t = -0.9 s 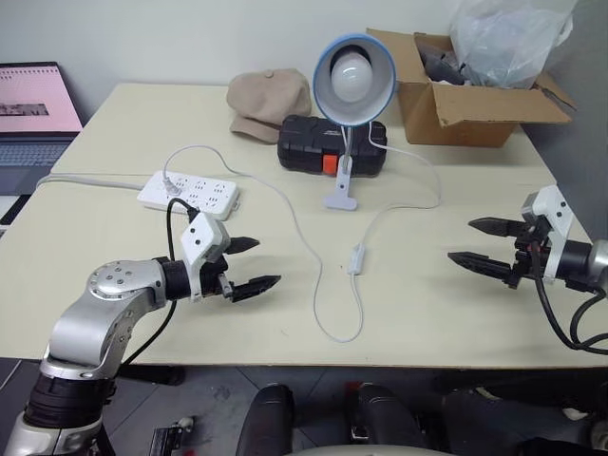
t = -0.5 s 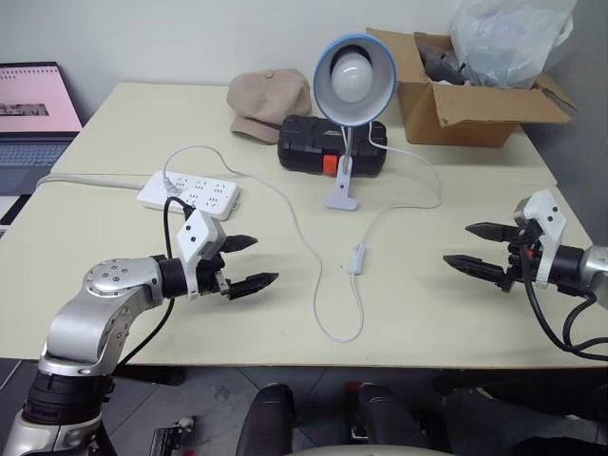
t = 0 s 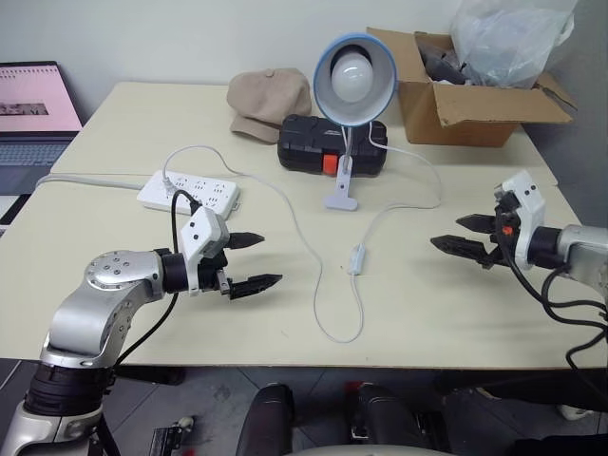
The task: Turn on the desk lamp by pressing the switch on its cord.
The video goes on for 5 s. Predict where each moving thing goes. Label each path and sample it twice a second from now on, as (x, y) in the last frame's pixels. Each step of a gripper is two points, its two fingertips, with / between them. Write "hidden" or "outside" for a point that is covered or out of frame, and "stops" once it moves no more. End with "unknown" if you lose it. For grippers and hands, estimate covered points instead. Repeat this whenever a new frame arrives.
white inline cord switch: (356, 259) (356, 259) (356, 259) (356, 259) (355, 257) (353, 255) (352, 236) (352, 226) (351, 219) stops
left gripper: (265, 238)/(283, 276) (280, 249)/(293, 289) (286, 255)/(298, 295) (290, 259)/(302, 299) (292, 251)/(306, 291) (294, 241)/(309, 279) (314, 227)/(327, 250) (336, 227)/(345, 234) (353, 228)/(358, 222) (352, 230)/(358, 224) (350, 232)/(358, 227)
right gripper: (455, 221)/(429, 240) (385, 236)/(378, 237) (358, 245)/(351, 240) (351, 245)/(343, 241) (351, 242)/(345, 238) (351, 238)/(348, 236) (350, 218)/(348, 216) (350, 206)/(348, 203) (350, 197)/(348, 194) stops

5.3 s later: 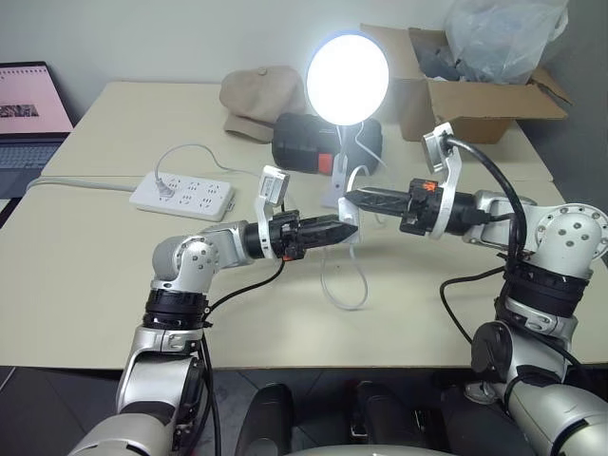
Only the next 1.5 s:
white inline cord switch: (349, 220) (344, 228) (338, 234) (332, 240)
left gripper: (349, 234)/(358, 228) (323, 240)/(336, 246) (302, 237)/(317, 260) (281, 234)/(297, 274)
right gripper: (347, 199)/(345, 196) (359, 204)/(350, 204) (374, 208)/(357, 211) (389, 211)/(364, 218)

